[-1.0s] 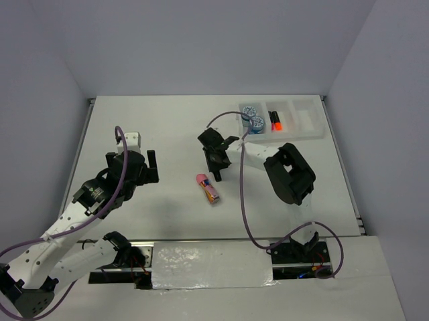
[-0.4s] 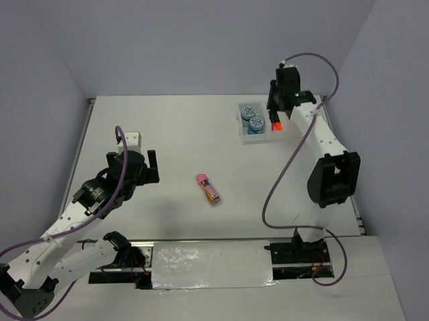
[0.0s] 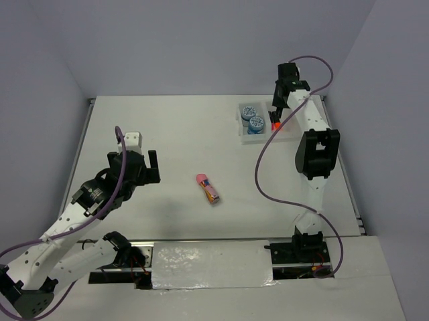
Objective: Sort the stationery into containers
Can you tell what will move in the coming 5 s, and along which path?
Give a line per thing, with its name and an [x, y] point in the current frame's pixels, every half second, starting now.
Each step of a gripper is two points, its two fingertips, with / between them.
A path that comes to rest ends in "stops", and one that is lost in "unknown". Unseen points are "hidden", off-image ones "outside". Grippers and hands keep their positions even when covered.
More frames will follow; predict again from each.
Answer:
black marker with blue cap: [279, 110] [276, 121] stops
pink-capped tube of pencils: [208, 189] [208, 189] [208, 189] [208, 189] [206, 189] [249, 140] [285, 110] [308, 102] [308, 105] [310, 107] [305, 117]
robot's left gripper: [131, 168]/[156, 168] [132, 168]/[157, 168] [130, 168]/[155, 167] [127, 168]/[153, 166] [127, 168]/[152, 166] [127, 168]/[152, 166] [131, 168]/[156, 167] [138, 168]/[162, 170] [141, 169]/[165, 171] stops
robot's right gripper: [277, 105]/[283, 106] [275, 107]/[287, 109] [248, 118]/[269, 118] [199, 178]/[218, 169] [203, 197]/[214, 191] [230, 159]/[241, 156] [295, 103]/[307, 104] [307, 104]/[318, 104] [304, 108]/[315, 107] [306, 109]/[318, 109] [303, 110]/[318, 110]

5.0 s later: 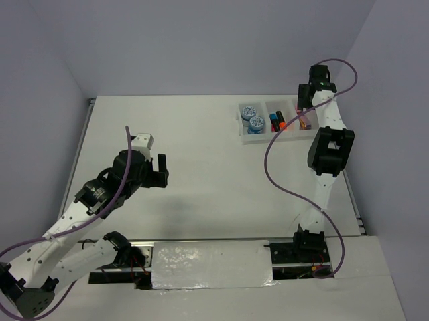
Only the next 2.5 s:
robot's left gripper: [143, 169]/[167, 172] [129, 168]/[154, 167] [99, 167]/[125, 158] [98, 169]/[123, 159] [107, 169]/[132, 162] [108, 169]/[132, 162]
robot's right gripper: [303, 109]/[318, 110] [281, 104]/[305, 105] [287, 153]/[313, 155] [299, 171]/[326, 171] stops

